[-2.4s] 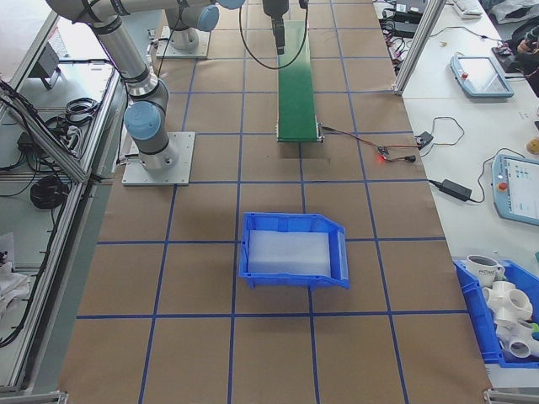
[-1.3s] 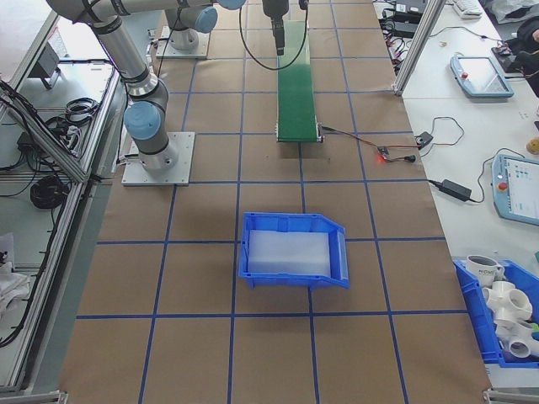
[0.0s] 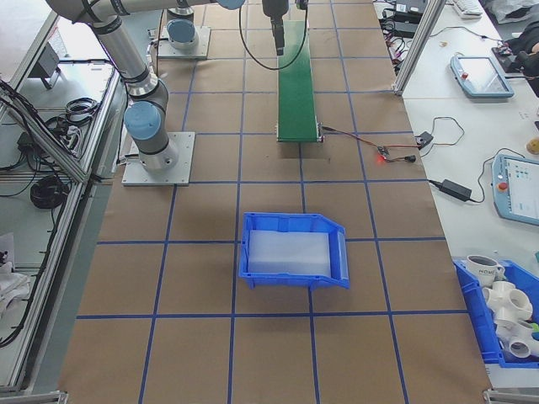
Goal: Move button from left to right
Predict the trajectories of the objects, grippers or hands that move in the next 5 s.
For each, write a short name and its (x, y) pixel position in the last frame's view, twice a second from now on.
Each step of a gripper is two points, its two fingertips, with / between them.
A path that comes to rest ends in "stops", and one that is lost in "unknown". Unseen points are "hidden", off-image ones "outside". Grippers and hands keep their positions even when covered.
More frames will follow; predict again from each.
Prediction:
left gripper: (280, 56)/(280, 51) (280, 56)/(280, 51) (280, 56)/(280, 51) (280, 56)/(280, 52) (284, 64)/(284, 59) (289, 71)/(289, 66) (293, 81)/(293, 76) (294, 99)/(294, 93) (295, 102)/(295, 96) (297, 100)/(297, 95) (300, 110)/(300, 104)

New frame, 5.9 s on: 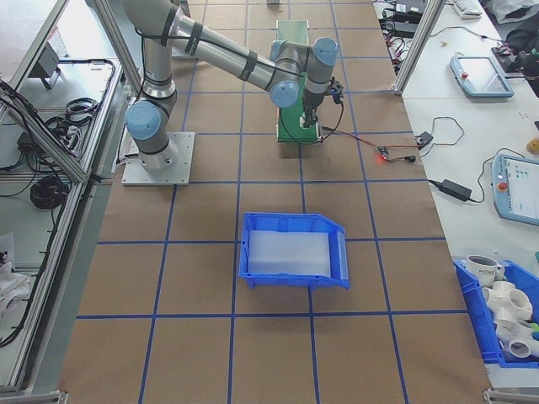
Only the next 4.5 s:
green push button: (303, 121) (297, 164) (291, 206) (287, 239) (288, 251) (288, 256) stops
left gripper: (306, 127)/(307, 121) (297, 168)/(301, 165) (288, 209)/(296, 209) (282, 240)/(293, 242) (283, 252)/(294, 253) (277, 224)/(296, 231) (268, 174)/(297, 190) (272, 129)/(296, 145) (277, 84)/(294, 100) (281, 40)/(292, 56)

